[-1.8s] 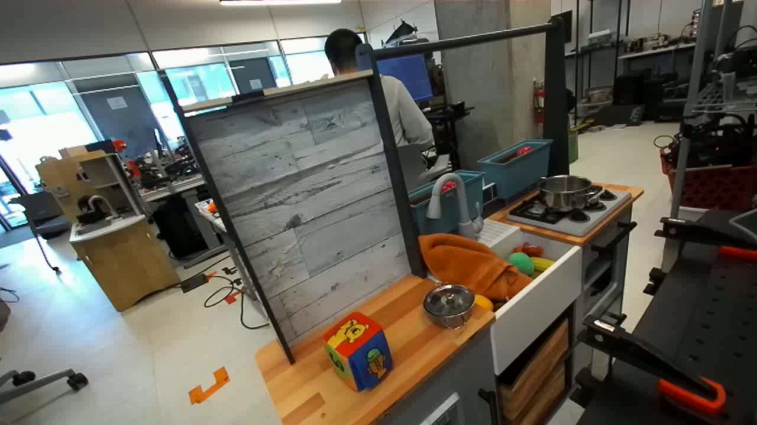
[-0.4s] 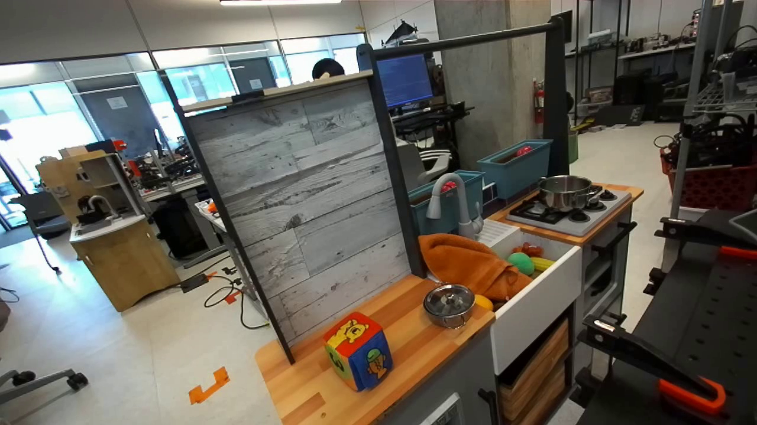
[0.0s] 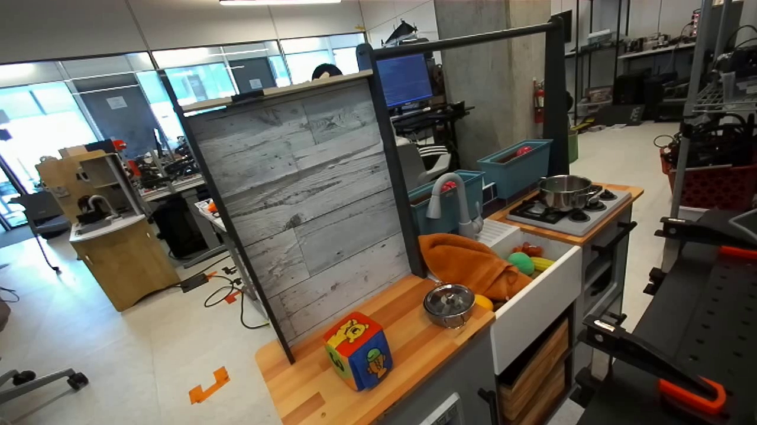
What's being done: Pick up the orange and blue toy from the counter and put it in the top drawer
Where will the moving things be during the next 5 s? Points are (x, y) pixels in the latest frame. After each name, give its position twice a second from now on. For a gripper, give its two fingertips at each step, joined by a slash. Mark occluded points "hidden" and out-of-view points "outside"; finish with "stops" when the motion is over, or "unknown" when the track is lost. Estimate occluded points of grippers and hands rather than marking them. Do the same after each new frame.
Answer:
colorful soft toy cube: (358, 352) (358, 352) (358, 352) (358, 352) (358, 352) (358, 352) (359, 349) (360, 340) (362, 331) (366, 326) (389, 309)
gripper: outside (361, 98)/(315, 100) (335, 200)/(280, 218) (376, 268)/(328, 302) (404, 287)/(362, 322) (399, 301)/(358, 336) (392, 308)/(351, 343) (388, 309)/(356, 335) (378, 310)/(368, 318) (389, 310)/(388, 312) (408, 275)/(406, 277)

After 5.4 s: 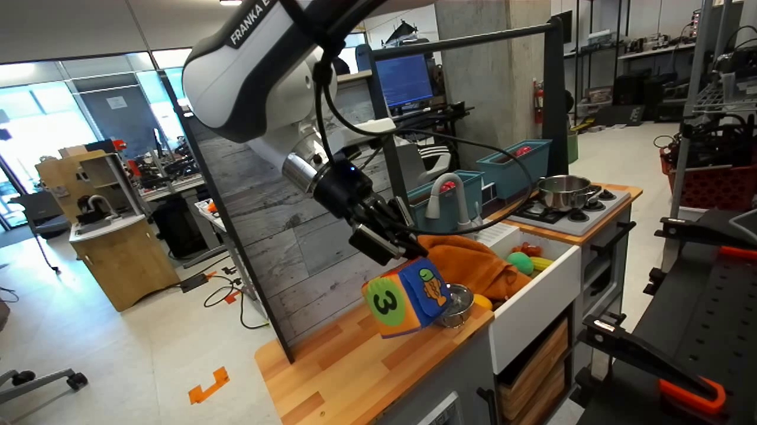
colorful soft toy cube: (406, 296) (476, 287) (458, 323) (427, 324) (391, 317) (346, 308) (295, 295) (273, 289) (252, 283) (269, 271) (301, 258)
gripper: (424, 257)/(423, 258) (489, 241)/(488, 243) (476, 287)/(474, 289) (449, 294)/(446, 295) (420, 286)/(417, 287) (377, 276)/(374, 276) (322, 266)/(318, 266) (283, 266)/(280, 265) (262, 266)/(259, 265) (251, 249)/(249, 248) (273, 244)/(271, 243)

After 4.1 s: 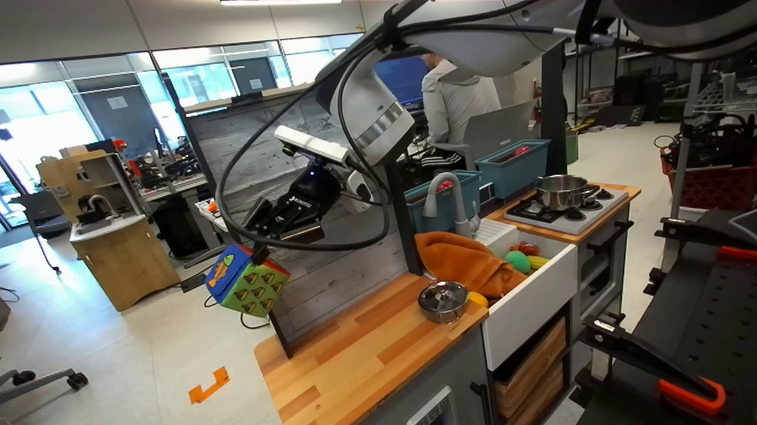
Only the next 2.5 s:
colorful soft toy cube: (246, 281) (277, 268) (309, 254) (340, 241) (369, 230) (395, 220)
gripper: (257, 263)/(254, 261) (253, 244)/(251, 243) (283, 242)/(281, 241) (325, 224)/(323, 223) (355, 215)/(352, 214) (402, 200)/(400, 201)

